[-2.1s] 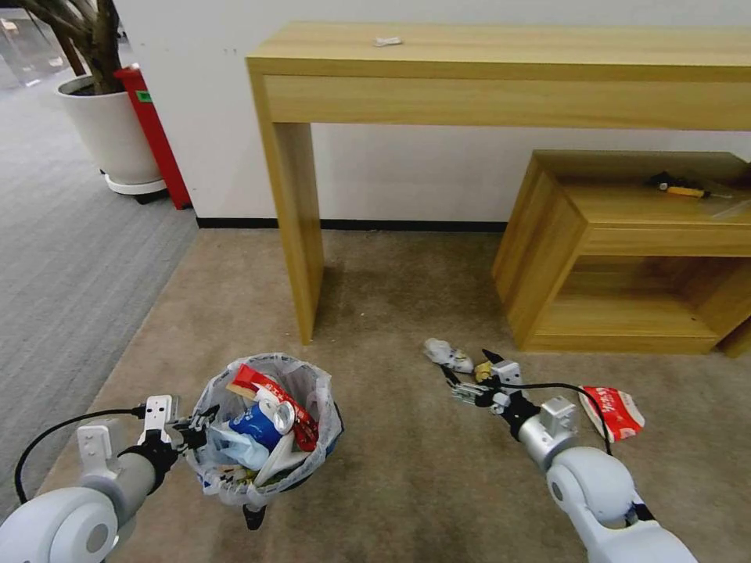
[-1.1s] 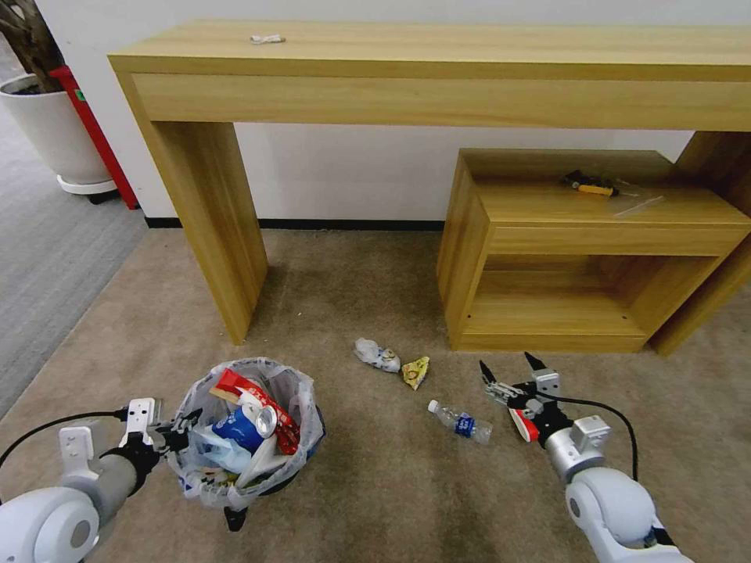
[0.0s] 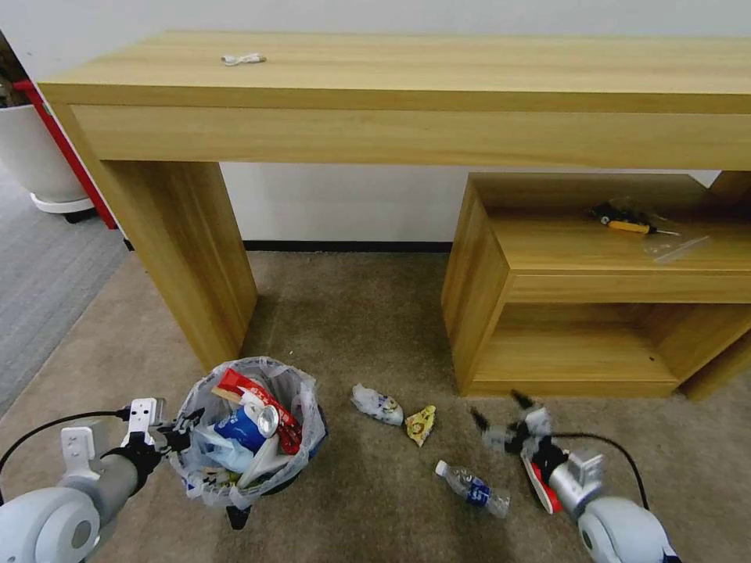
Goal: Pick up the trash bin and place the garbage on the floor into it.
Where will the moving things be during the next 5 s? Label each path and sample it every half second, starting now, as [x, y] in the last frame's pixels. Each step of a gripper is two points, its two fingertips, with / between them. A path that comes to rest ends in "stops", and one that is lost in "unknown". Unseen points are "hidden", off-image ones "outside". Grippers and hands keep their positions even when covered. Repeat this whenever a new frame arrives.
trash bin with plastic liner: [248, 434] [248, 434] [249, 429] [251, 429] [264, 425] [302, 419] [307, 418] [312, 418] [294, 419] [278, 419] [264, 416]
clear plastic bottle with blue label: [475, 490] [475, 490] [474, 489] [469, 472] [427, 348] [351, 326] [330, 343] [310, 360] [297, 373] [281, 376] [265, 374]
robot's left gripper: [202, 412]/[203, 412] [203, 410]/[203, 410] [204, 405]/[204, 405] [206, 406]/[206, 406] [220, 401]/[220, 401] [265, 389]/[265, 389] [273, 386]/[273, 386] [271, 389]/[271, 389] [255, 389]/[256, 389] [235, 396]/[235, 396] [223, 395]/[223, 395]
robot's right gripper: [522, 375]/[478, 388] [489, 470]/[462, 503] [470, 469]/[452, 491] [464, 458]/[456, 465] [423, 340]/[416, 345] [339, 314]/[334, 321] [299, 348]/[295, 354] [305, 349]/[292, 366] [319, 337]/[286, 373] [400, 317]/[364, 337] [435, 364]/[401, 377]

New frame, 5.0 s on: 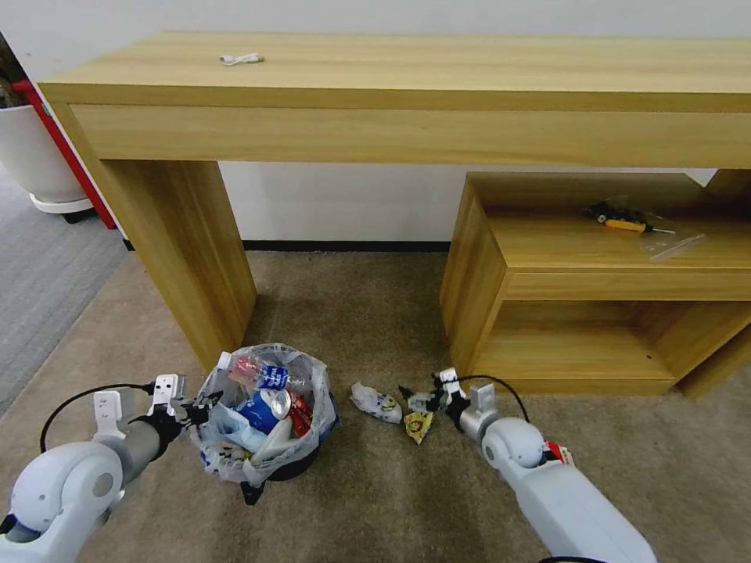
trash bin with plastic liner: [264, 416] [264, 414] [265, 412] [270, 412] [278, 415] [291, 425] [297, 426] [300, 421] [296, 419] [291, 418] [283, 418]
clear plastic bottle with blue label: [265, 374] [265, 372] [266, 369] [271, 370] [280, 373] [298, 384] [306, 386] [305, 379] [301, 376] [295, 374] [288, 373]
yellow snack wrapper: [419, 425] [419, 425] [421, 419] [424, 416] [433, 356] [365, 329] [309, 360] [295, 388] [285, 392] [274, 394] [266, 401]
robot's left gripper: [223, 395]/[223, 395] [222, 392]/[222, 392] [223, 389]/[223, 389] [227, 389]/[227, 389] [235, 391]/[235, 391] [250, 395]/[251, 395] [260, 395]/[260, 395] [262, 389]/[262, 389] [259, 387]/[259, 387] [249, 391]/[249, 391] [245, 395]/[245, 395]
robot's right gripper: [435, 364]/[401, 377] [436, 413]/[403, 422] [423, 416]/[405, 420] [417, 417]/[416, 417] [425, 356]/[425, 356] [357, 324]/[357, 325] [287, 375]/[287, 375] [279, 400]/[279, 400] [286, 389]/[279, 402] [295, 366]/[271, 404] [309, 335]/[277, 380]

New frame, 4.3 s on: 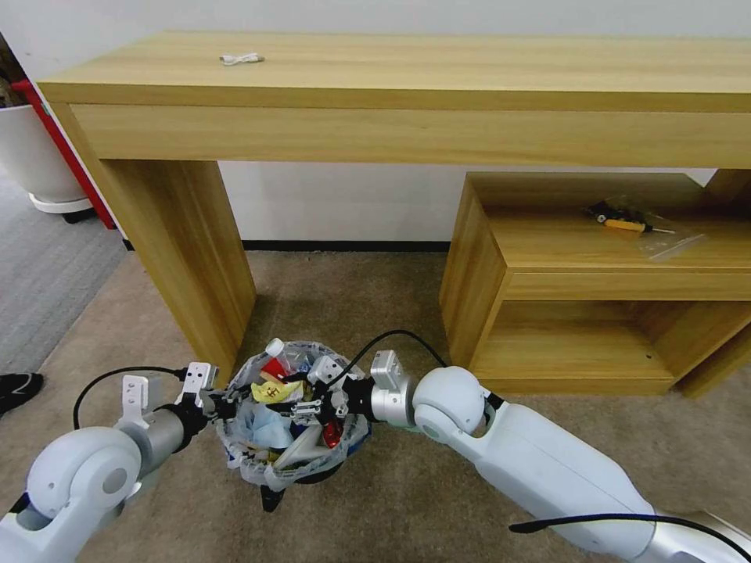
trash bin with plastic liner: [293, 418] [286, 418] [279, 418] [272, 418] [256, 409] [244, 409] [249, 409] [256, 411] [264, 416] [282, 422] [290, 423]
clear plastic bottle with blue label: [298, 374] [291, 373] [284, 373] [277, 372] [263, 366] [251, 366] [257, 366] [263, 368] [272, 372] [291, 381] [298, 388]
yellow snack wrapper: [278, 392] [269, 398] [260, 405] [251, 412] [235, 406] [222, 406] [228, 406] [234, 407] [243, 411] [262, 416] [269, 420]
crumpled white wrapper: hidden hidden hidden [377, 404] [376, 404] [374, 403] [368, 400] [370, 391] [364, 339] [313, 342] [287, 353]
robot's left gripper: [252, 389]/[252, 389] [246, 394]/[246, 394] [240, 392]/[240, 392] [231, 392]/[231, 392] [212, 385]/[212, 385] [202, 386]/[202, 386] [207, 385]/[207, 385] [214, 386]/[214, 386] [224, 388]/[224, 388] [244, 393]/[245, 393] [260, 391]/[260, 391]
robot's right gripper: [289, 376]/[271, 406] [302, 349]/[271, 396] [327, 323]/[295, 365] [391, 314]/[357, 339] [392, 379]/[360, 395] [395, 401]/[364, 415] [387, 403]/[365, 414] [382, 403]/[376, 406] [378, 355]/[378, 355] [327, 336]/[327, 336] [304, 379]/[303, 379]

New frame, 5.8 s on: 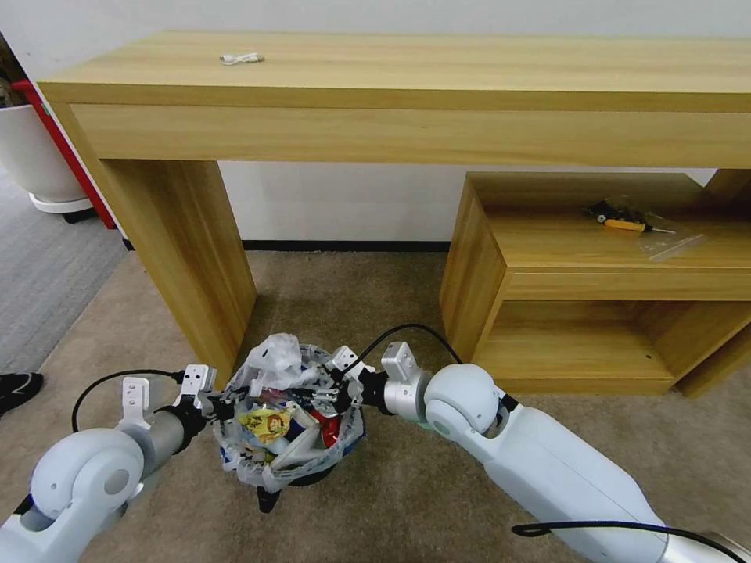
trash bin with plastic liner: [289, 420] [285, 421] [281, 423] [277, 425] [280, 429] [281, 430] [281, 430] [279, 430] stops
clear plastic bottle with blue label: [293, 395] [290, 397] [286, 398] [283, 400] [285, 403] [286, 405] [286, 405] [284, 405] [280, 405] [281, 401] [282, 399]
yellow snack wrapper: [265, 423] [262, 427] [259, 430] [256, 433] [259, 437] [260, 439] [260, 439] [258, 439] stops
crumpled white wrapper: [283, 364] [281, 379] [279, 394] [277, 409] [280, 413] [281, 414] [281, 414] [279, 414] stops
red and white packet: hidden hidden hidden [552, 473] [552, 473] [546, 469] [503, 460] [465, 456] [445, 456] stops
robot's left gripper: [249, 390]/[249, 390] [248, 390]/[248, 390] [236, 390]/[236, 390] [237, 398]/[237, 398] [240, 402]/[240, 402] [240, 402]/[241, 402] [239, 401]/[239, 401] [241, 402]/[242, 402] [236, 402]/[236, 402] [236, 399]/[236, 399] [237, 396]/[237, 396]
robot's right gripper: [311, 372]/[296, 392] [321, 354]/[289, 395] [342, 327]/[304, 364] [451, 342]/[407, 363] [497, 387]/[448, 404] [525, 402]/[474, 417] [520, 400]/[470, 414] [521, 416]/[474, 426] [493, 437]/[454, 446] [474, 448]/[444, 455] [455, 446]/[443, 448]

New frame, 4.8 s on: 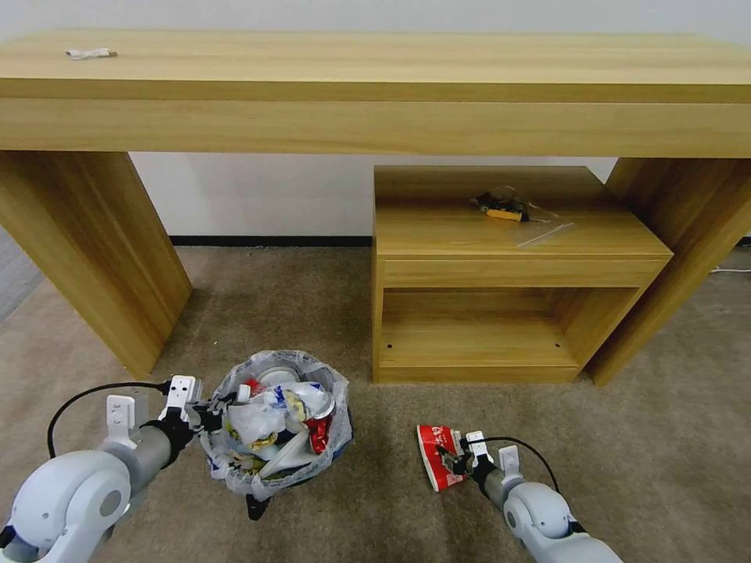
trash bin with plastic liner: [277, 426] [278, 426] [281, 427] [289, 428] [298, 422] [307, 412] [307, 414] [313, 414] [298, 413] [283, 412] [252, 416]
clear plastic bottle with blue label: [282, 399] [283, 399] [286, 400] [294, 401] [300, 399] hidden hidden hidden hidden hidden hidden
yellow snack wrapper: [256, 434] [257, 434] [260, 435] [268, 436] [277, 431] [287, 425] [290, 433] [295, 435] [280, 433] [265, 432] [235, 436]
crumpled white wrapper: [277, 409] [278, 409] [281, 411] [288, 412] [295, 407] [300, 399] [302, 404] [305, 405] [290, 403] [276, 401] [244, 408]
red and white packet: [441, 456] [439, 452] [440, 404] [402, 341] [345, 345] [315, 378] [315, 386] [317, 384] [302, 382] [287, 380] [255, 384]
robot's left gripper: [236, 396]/[236, 396] [238, 395]/[238, 395] [239, 396]/[239, 396] [250, 397]/[250, 397] [266, 388]/[267, 388] [269, 381]/[269, 381] [270, 378]/[271, 379] [275, 383]/[275, 383] [266, 385]/[266, 385] [245, 385]/[245, 385] [212, 391]/[212, 391]
robot's right gripper: [457, 443]/[438, 448] [451, 448]/[450, 448] [454, 420]/[454, 420] [426, 326]/[425, 326] [345, 326]/[345, 326] [325, 362]/[325, 362] [326, 373]/[326, 373] [330, 363]/[321, 372] [343, 346]/[314, 374] [384, 306]/[343, 334] [451, 326]/[405, 346]

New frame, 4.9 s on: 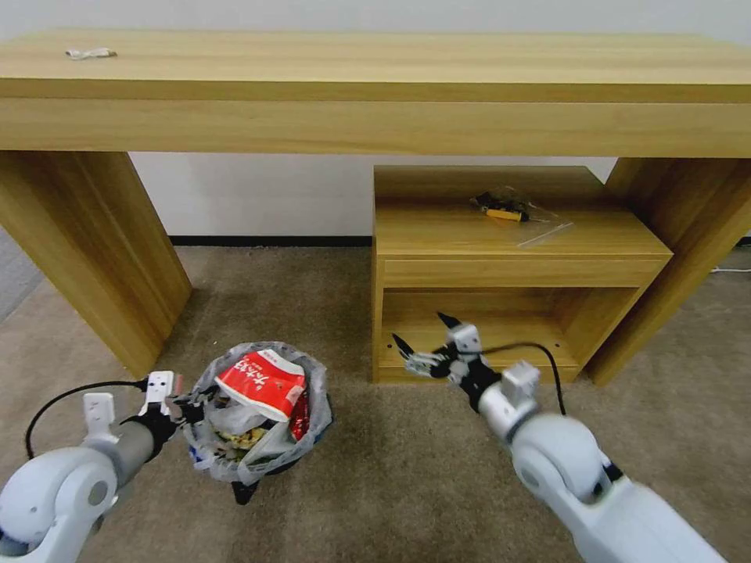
trash bin with plastic liner: [257, 414] [233, 426] [222, 425] stops
yellow snack wrapper: [239, 434] [218, 446] [207, 445] [204, 450] [203, 449] stops
crumpled white wrapper: [249, 406] [227, 419] [215, 419] stops
red and white packet: [261, 382] [235, 393] [219, 392] [216, 395] [214, 394] [214, 388] stops
robot's left gripper: [217, 389]/[217, 389] [192, 403]/[192, 403] [176, 410]/[176, 410] [175, 418]/[175, 418] [175, 424]/[176, 424] [162, 423]/[188, 414] [138, 415]/[188, 401] [117, 400]/[168, 395] [97, 384]/[163, 384] [139, 391]/[204, 386] [144, 409]/[212, 405]
robot's right gripper: [442, 317]/[397, 338] [504, 342]/[453, 359] [541, 349]/[484, 362] [534, 342]/[478, 354] [529, 341]/[473, 353] [525, 343]/[469, 355] [521, 345]/[466, 357] [522, 342]/[467, 354] [530, 343]/[472, 353] [559, 363]/[497, 369] [568, 386]/[500, 390]

